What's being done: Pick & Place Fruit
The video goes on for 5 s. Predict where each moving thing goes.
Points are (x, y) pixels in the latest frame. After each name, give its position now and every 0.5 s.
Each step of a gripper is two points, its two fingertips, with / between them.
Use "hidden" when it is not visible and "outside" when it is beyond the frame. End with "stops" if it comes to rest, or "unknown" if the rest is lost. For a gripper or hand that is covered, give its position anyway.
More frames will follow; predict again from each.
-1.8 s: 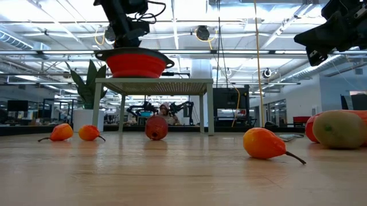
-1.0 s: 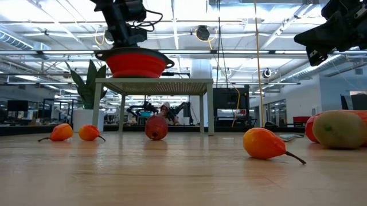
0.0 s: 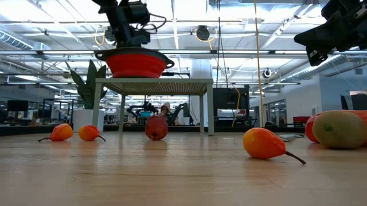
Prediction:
robot's left gripper: (135, 72)/(140, 70) (135, 44)/(143, 38) (130, 22)/(138, 14) (118, 9)/outside (114, 9)/outside (96, 12)/outside (80, 12)/outside (72, 17)/outside (63, 23)/(52, 8) (57, 27)/(53, 23) (54, 26)/(54, 26)
robot's right gripper: (295, 42)/(295, 42) (295, 42)/(295, 42) (295, 42)/(295, 42) (295, 42)/(295, 42) (295, 42)/(295, 42) (293, 32)/(293, 32) (279, 19)/(279, 19) (268, 2)/(268, 2) outside outside outside

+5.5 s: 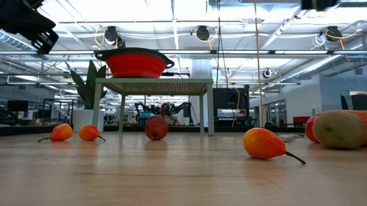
robot's right gripper: (319, 22)/(319, 22) (337, 34)/(337, 34) (336, 32)/(338, 37) (338, 31)/(342, 40) (335, 30)/(339, 40) (342, 45)/(351, 55) (354, 84)/(363, 85) (359, 100)/(359, 100) outside/(357, 112) outside/(362, 137) outside/(364, 142)

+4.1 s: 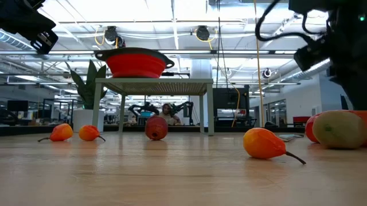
red-yellow mango: (339, 128) (339, 128) (339, 128) (339, 117) (304, 75) hidden hidden hidden hidden hidden hidden
robot's left gripper: (54, 26)/(53, 25) (56, 21)/(55, 21) (56, 20)/(55, 19) (56, 21)/(55, 20) (56, 21)/(55, 20) (58, 22)/(57, 22) (68, 29)/(68, 28) (68, 29)/(68, 28) (68, 29)/(68, 28) (68, 29)/(68, 29) (72, 32)/(72, 32)
robot's right gripper: outside/(360, 120) outside/(365, 140) outside/(366, 142) outside (304, 85)/(316, 94) (244, 14)/(249, 30) outside outside outside outside outside

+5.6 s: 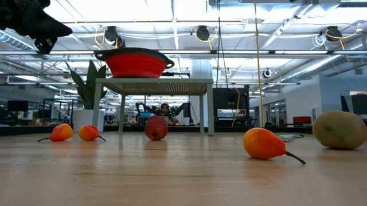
red-yellow mango: hidden (246, 5) (232, 9) (225, 8) (219, 8) (210, 10) (198, 12) (188, 11) (187, 2) stops
robot's left gripper: (72, 33)/(72, 32) (71, 35)/(71, 34) (73, 36)/(73, 35) (74, 37)/(74, 36) (79, 23)/(79, 22) (101, 3)/outside (123, 7)/outside (145, 5)/outside (177, 3)/outside (179, 7)/outside (181, 11)/outside
robot's right gripper: outside (237, 17)/(247, 14) (235, 32)/(240, 20) (235, 33)/(241, 22) (213, 14)/(221, 20) (199, 13)/(204, 27) (185, 21)/(189, 37) (177, 9)/(181, 27) outside/(179, 16) outside/(180, 14) outside/(180, 10)

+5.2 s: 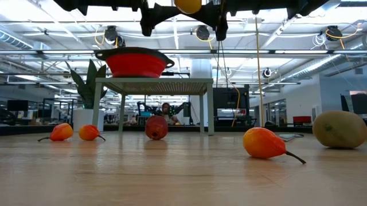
red-yellow mango: (188, 1) (189, 1) (189, 2) (185, 2) (167, 1) (151, 2) (143, 7) (143, 10) (145, 8) (152, 6) (159, 4)
robot's left gripper: (184, 10)/outside (194, 9)/outside (194, 3)/outside (194, 4)/outside (178, 0)/outside outside (145, 12)/outside (144, 13)/outside (148, 12)/(157, 1) (161, 6)/(167, 7) (164, 1)/(162, 13)
robot's right gripper: outside/(179, 11) outside/(180, 17) (178, 1)/(181, 24) (185, 21)/(188, 46) (191, 39)/(192, 47) (218, 12)/(218, 12) (270, 11)/(270, 11) (293, 34)/(293, 34) stops

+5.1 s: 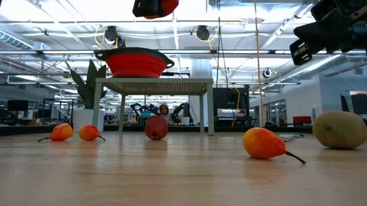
red-yellow mango: (161, 4) (155, 2) (149, 0) (151, 0) (156, 17) (140, 38) hidden hidden hidden hidden hidden
robot's left gripper: (165, 1)/(163, 14) outside/(168, 6) outside outside (156, 19)/(162, 22) (140, 43)/(147, 41) (136, 57)/(143, 54) (129, 67)/(137, 66) stops

